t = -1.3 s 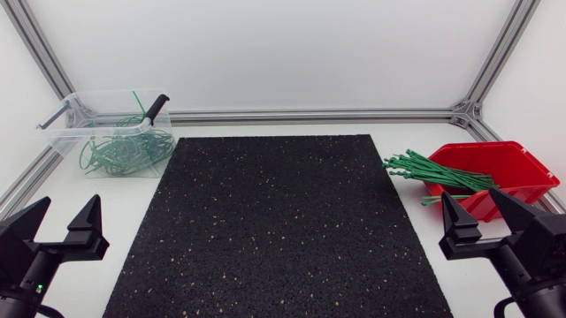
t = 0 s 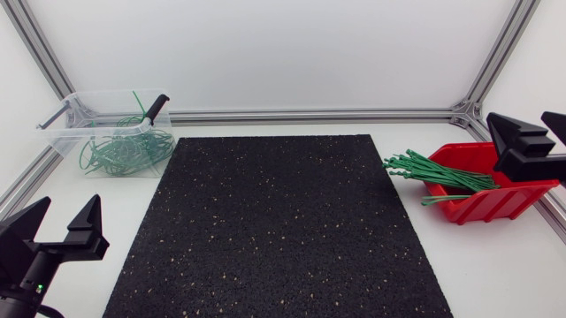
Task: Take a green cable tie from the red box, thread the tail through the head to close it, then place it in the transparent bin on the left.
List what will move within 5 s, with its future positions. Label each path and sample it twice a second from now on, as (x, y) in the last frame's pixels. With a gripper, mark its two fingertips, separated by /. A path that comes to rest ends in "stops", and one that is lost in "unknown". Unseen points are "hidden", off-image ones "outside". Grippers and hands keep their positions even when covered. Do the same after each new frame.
robot's right gripper: (487, 121)/(548, 121) (484, 81)/(541, 80) (464, 136)/(495, 109) (469, 187)/(464, 151) (454, 211)/(440, 181) (439, 210)/(433, 195) (436, 211)/(432, 202) (435, 211)/(432, 204) (433, 209)/(430, 202) (431, 204)/(430, 203) (438, 180)/(437, 180)

